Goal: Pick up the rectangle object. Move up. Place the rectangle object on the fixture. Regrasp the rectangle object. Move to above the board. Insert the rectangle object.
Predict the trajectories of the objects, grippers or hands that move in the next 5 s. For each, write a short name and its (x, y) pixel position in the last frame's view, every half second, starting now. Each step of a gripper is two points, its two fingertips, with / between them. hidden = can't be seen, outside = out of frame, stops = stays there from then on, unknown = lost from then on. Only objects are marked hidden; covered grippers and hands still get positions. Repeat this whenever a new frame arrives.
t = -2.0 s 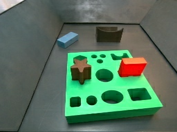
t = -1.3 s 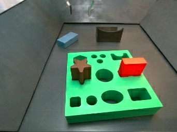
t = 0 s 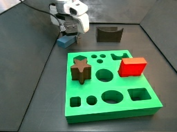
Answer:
blue rectangular block: (68, 40) (67, 40) (67, 40) (67, 38) (66, 30) (65, 21) (62, 10) (64, 1) (76, 1) (85, 1) (92, 0)
gripper: (78, 42)/(66, 38) (75, 41)/(69, 39) (75, 41)/(69, 39) (75, 38)/(69, 37) (75, 31)/(68, 30) (74, 24)/(68, 23) (73, 12)/(67, 11) (75, 4)/(67, 4) (83, 3)/(74, 3) (91, 3)/(82, 3) (98, 3)/(89, 3)

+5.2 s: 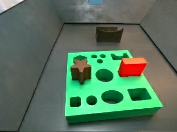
blue rectangular block: (95, 0) (99, 0) (104, 0) (109, 1) (110, 8) (110, 21) (110, 29) stops
gripper: (100, 2)/(91, 2) (104, 1)/(96, 1) (110, 2)/(102, 1) (114, 2)/(106, 2) (113, 16)/(105, 16) (112, 29)/(105, 28) (112, 34)/(105, 34) (118, 29)/(102, 28) (120, 17)/(103, 17) (124, 8)/(105, 6) (127, 1)/outside

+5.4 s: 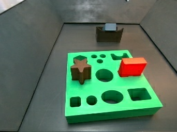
blue rectangular block: (110, 30) (110, 30) (110, 30) (110, 30) (110, 30) (110, 30) (110, 30) (109, 30) (109, 27) (111, 17) (113, 8)
gripper: (126, 1)/outside (125, 0)/outside outside outside outside (119, 12)/(101, 12) (117, 24)/(101, 24) (117, 29)/(101, 30) (113, 29)/(106, 29) (116, 17)/(108, 17) (119, 3)/(111, 3)

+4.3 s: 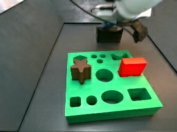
blue rectangular block: (110, 23) (113, 8) hidden hidden hidden hidden hidden (92, 5) (107, 22) (112, 39) (122, 53)
gripper: (114, 23)/(107, 23) (118, 8)/(110, 8) outside outside outside outside outside outside (119, 17)/(101, 18) (122, 33)/(104, 34) (130, 47)/(109, 49)

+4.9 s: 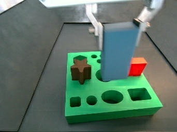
blue rectangular block: (119, 51) (133, 59) (143, 69) (147, 73) (151, 77) (149, 79) (145, 80) (141, 81) (139, 83) (140, 85) (141, 86)
green board with holes: (108, 85) (108, 85) (108, 85) (108, 85) (108, 85) (107, 85) (106, 84) (105, 84) stops
brown star peg: (81, 71) (81, 71) (81, 71) (81, 71) (81, 71) (80, 71) (80, 70) (79, 70) stops
gripper: (128, 45)/(107, 47) (143, 54)/(122, 57) (151, 63)/(134, 68) (160, 71)/(145, 75) (161, 74)/(146, 78) (157, 74)/(141, 78) (155, 74)/(140, 77) (147, 79)/(132, 81) (145, 82)/(130, 84) (145, 84)/(130, 86) (148, 83)/(132, 85)

